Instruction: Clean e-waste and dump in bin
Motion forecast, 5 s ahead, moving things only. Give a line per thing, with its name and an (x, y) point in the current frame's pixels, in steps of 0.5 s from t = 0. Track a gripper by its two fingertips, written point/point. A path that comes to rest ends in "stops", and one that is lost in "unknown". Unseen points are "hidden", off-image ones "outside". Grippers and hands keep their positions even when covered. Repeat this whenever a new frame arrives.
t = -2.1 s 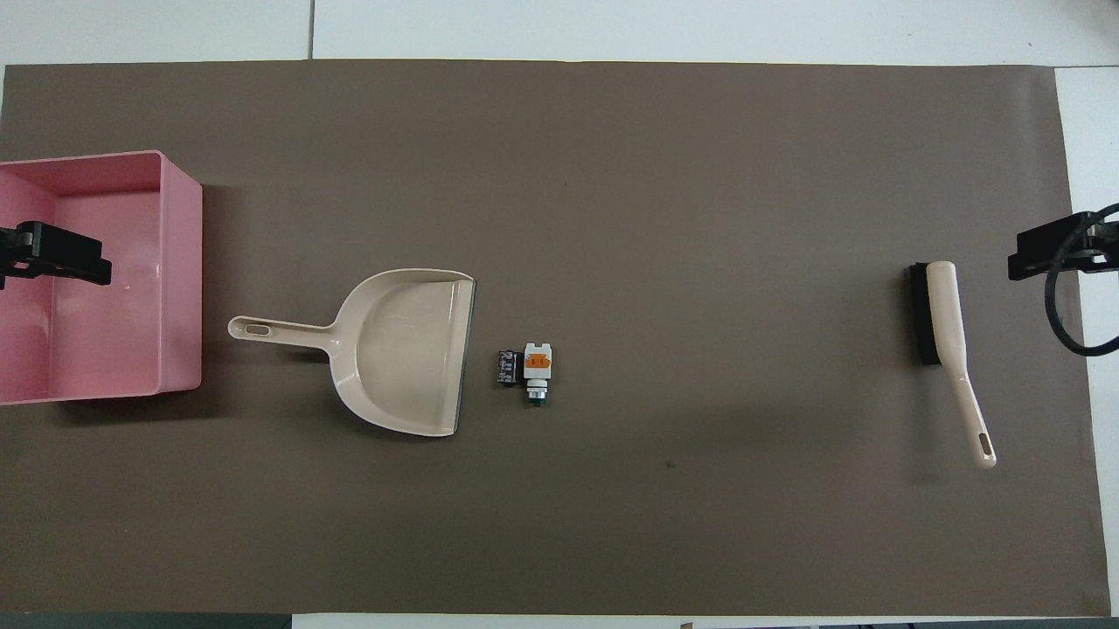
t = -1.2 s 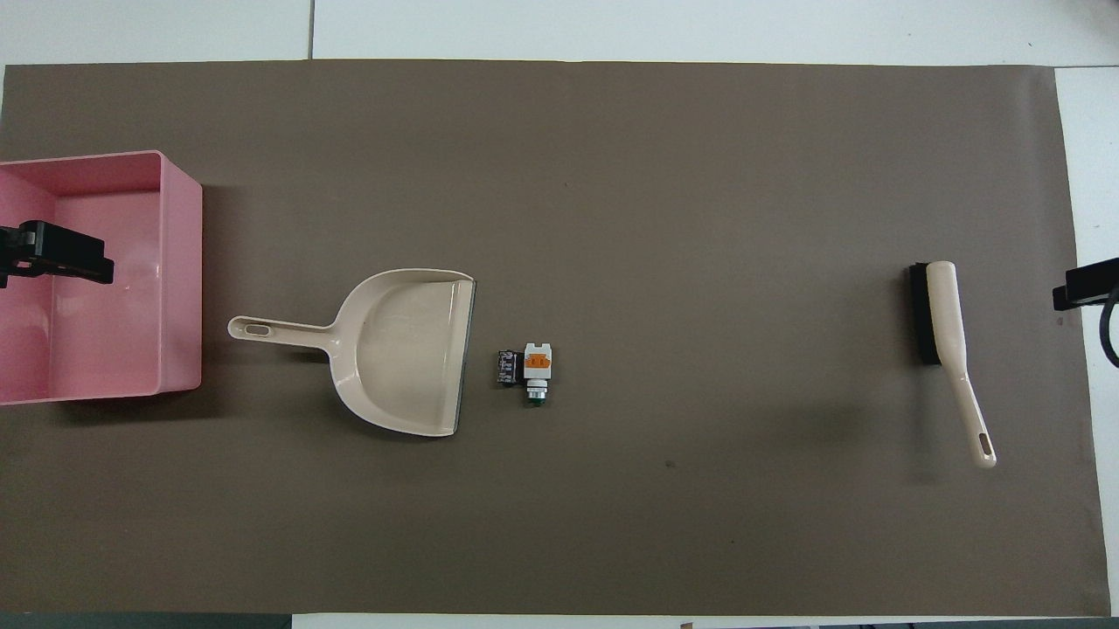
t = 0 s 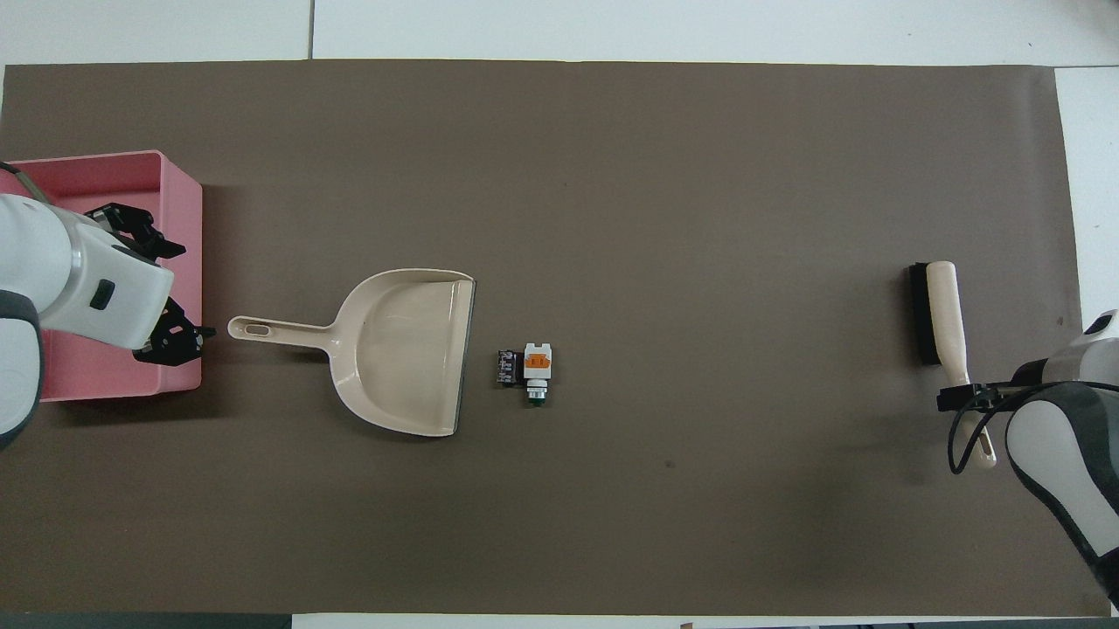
beige dustpan: (385, 349) (385, 349) (385, 349) (384, 349) (381, 346) (379, 348) (393, 358) (397, 366) (399, 367) stops
beige hand brush with black bristles: (951, 353) (951, 353) (952, 353) (931, 352) (835, 350) (711, 390) (620, 418) (538, 428) (456, 434) (471, 431) (663, 363)
black cylindrical capacitor: (507, 367) (507, 367) (507, 367) (507, 367) (507, 367) (507, 367) (507, 367) (479, 370) (389, 380) (374, 381) (385, 380)
white push-button switch: (537, 372) (537, 372) (537, 372) (537, 372) (537, 372) (537, 372) (537, 372) (509, 373) (423, 378) (415, 383) (426, 382)
robot's left gripper: (193, 327)/(160, 252) (250, 359)/(239, 288) (295, 375)/(291, 311) (302, 373)/(300, 311) (307, 354)/(306, 331) (295, 351)/(295, 328) (316, 353)/(319, 330) (318, 361)/(322, 339) stops
robot's right gripper: (1008, 401)/(945, 401) (994, 399)/(939, 398) (975, 398)/(949, 397) (974, 390)/(957, 390) (865, 385)/(845, 383) (718, 445)/(698, 444) (636, 465)/(617, 465) (560, 462)/(542, 464) (458, 480)/(439, 481) (464, 488)/(445, 488) (664, 415)/(642, 414)

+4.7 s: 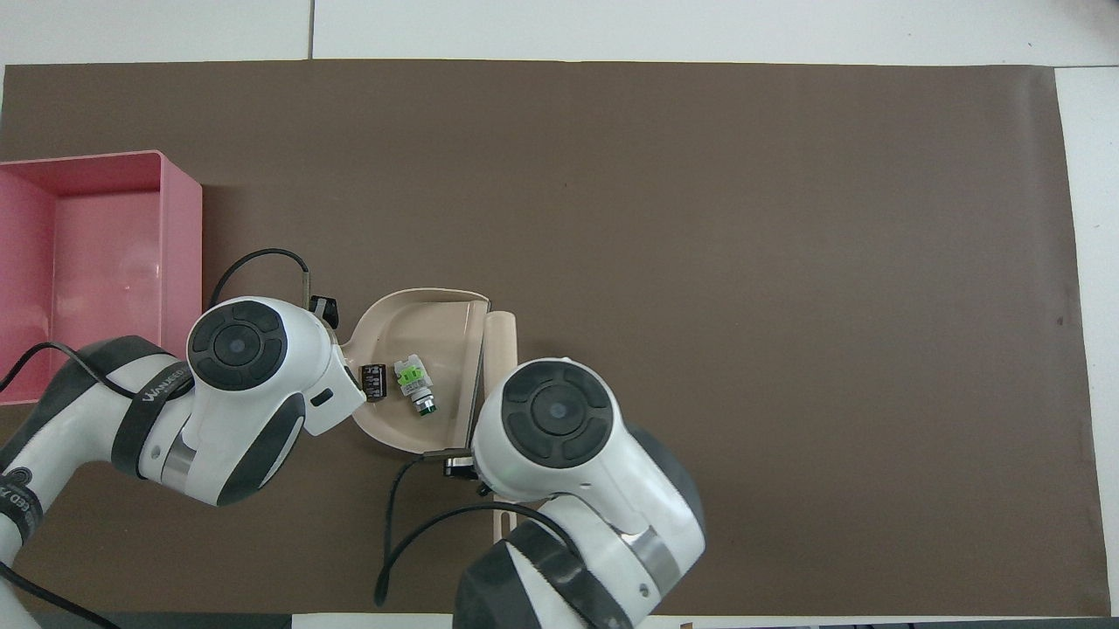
beige dustpan: (399, 367) (409, 362) (341, 317) (212, 276) (83, 252) (6, 273) hidden hidden hidden hidden (0, 273)
beige hand brush with black bristles: (500, 423) (760, 330) (916, 313) (936, 323) (953, 333) (954, 341) stops
black cylindrical capacitor: (374, 381) (390, 378) (325, 339) (205, 307) (79, 290) (3, 301) (35, 302) (75, 319) (97, 360) (87, 379) (87, 379)
white push-button switch: (416, 384) (430, 379) (364, 338) (242, 301) (114, 278) (19, 302) (47, 326) (127, 338) (156, 342) stops
robot's left gripper: (319, 361)/(323, 339) (335, 361)/(338, 339) (265, 319)/(268, 295) (141, 284)/(140, 258) outside outside outside outside outside outside outside
robot's right gripper: (510, 473)/(490, 473) (769, 384)/(747, 384) (943, 359)/(922, 360) (965, 368)/(946, 368) (976, 380)/(957, 381) (974, 385)/(955, 386) (1023, 345)/(956, 349) (1105, 280)/(1015, 274) outside/(1072, 268) (1111, 275)/(1009, 263) (1115, 274)/(1013, 263)

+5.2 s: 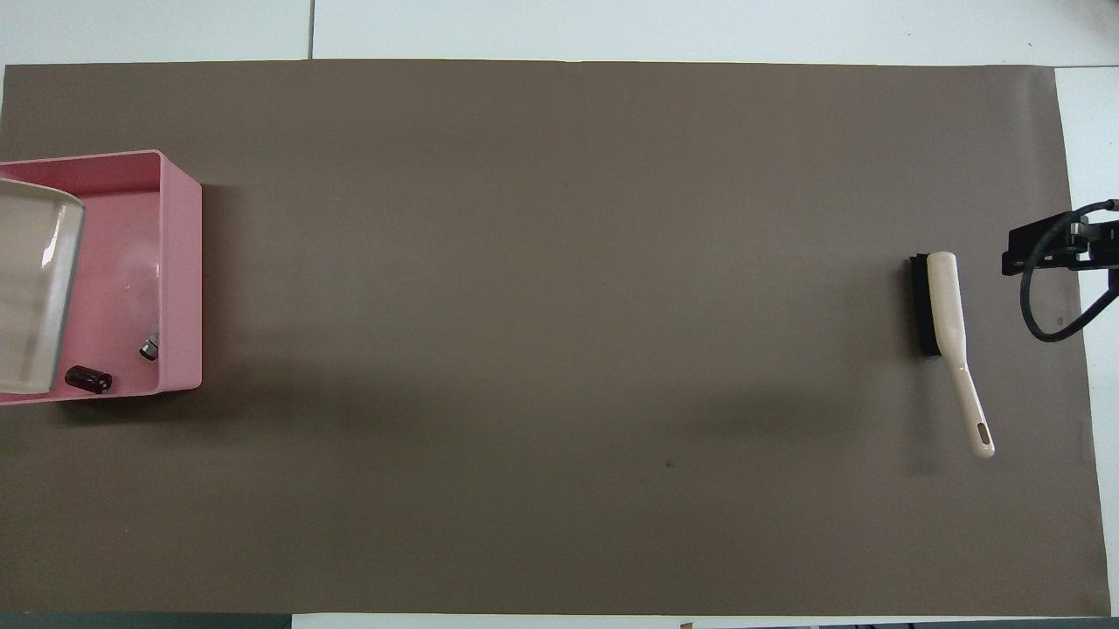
beige dustpan: (0, 273) (98, 286) (250, 296) (350, 322) (399, 328) stops
robot's left gripper: outside outside (157, 280)/(165, 256) (268, 302)/(276, 280) (323, 314)/(329, 292) (322, 320)/(323, 298) (316, 339)/(317, 282) (240, 311)/(223, 246) (214, 311)/(162, 263) (221, 318)/(147, 291) (185, 289)/(102, 273)
robot's right gripper: (1116, 274)/(1014, 262) (1117, 274)/(1014, 262) (1117, 275)/(1015, 262) (1117, 275)/(1015, 262) (1117, 275)/(1015, 262) (1117, 275)/(1015, 262) (1117, 275)/(1015, 262) (1117, 275)/(1015, 262) outside/(1020, 252) outside/(1036, 247) outside/(1032, 252)

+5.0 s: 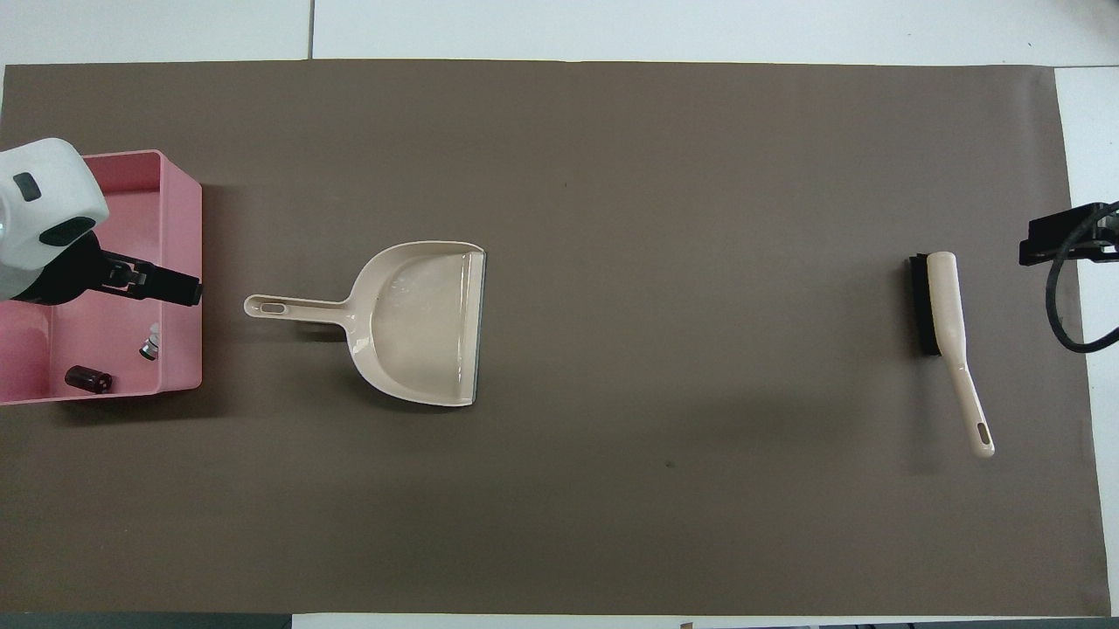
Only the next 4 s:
robot's left gripper: (186, 291)/(103, 274) (130, 294)/(40, 290) (86, 302)/outside (70, 282)/outside (75, 287)/outside (66, 287)/outside (71, 287)/outside (73, 287)/outside (82, 286)/outside

